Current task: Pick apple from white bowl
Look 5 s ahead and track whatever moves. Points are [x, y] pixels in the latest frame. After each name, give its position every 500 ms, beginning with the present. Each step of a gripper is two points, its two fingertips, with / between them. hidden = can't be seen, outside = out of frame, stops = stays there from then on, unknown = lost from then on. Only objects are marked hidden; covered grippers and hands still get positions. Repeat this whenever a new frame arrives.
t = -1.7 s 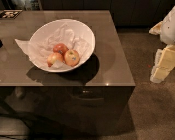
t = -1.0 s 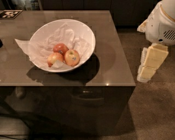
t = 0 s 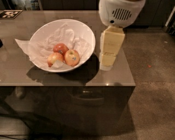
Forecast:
robot gripper: [105, 69]/[104, 19] [99, 60]/[98, 16] [92, 51]/[92, 14] [87, 50]/[87, 17] [84, 51]/[86, 20] [83, 53]/[86, 23] [82, 55]/[86, 26] [72, 53]/[77, 23] [73, 55]/[78, 24] [76, 59]/[80, 30] [71, 61]/[75, 32]

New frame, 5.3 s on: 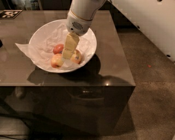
yellow-red apple with sticker: [74, 57] [74, 57] [74, 57] [74, 57] [74, 57] [74, 57] [74, 58] [75, 57] [74, 54] [72, 48] [69, 36]
robot gripper: [65, 61]/[70, 31] [67, 62]/[71, 34] [68, 64]/[73, 37] [71, 65]/[75, 41] [72, 66]/[77, 43] [73, 66]/[77, 47] [72, 66]/[76, 51] [72, 65]/[77, 51] [71, 61]/[76, 48] [68, 56]/[74, 43] [65, 45]/[71, 32]

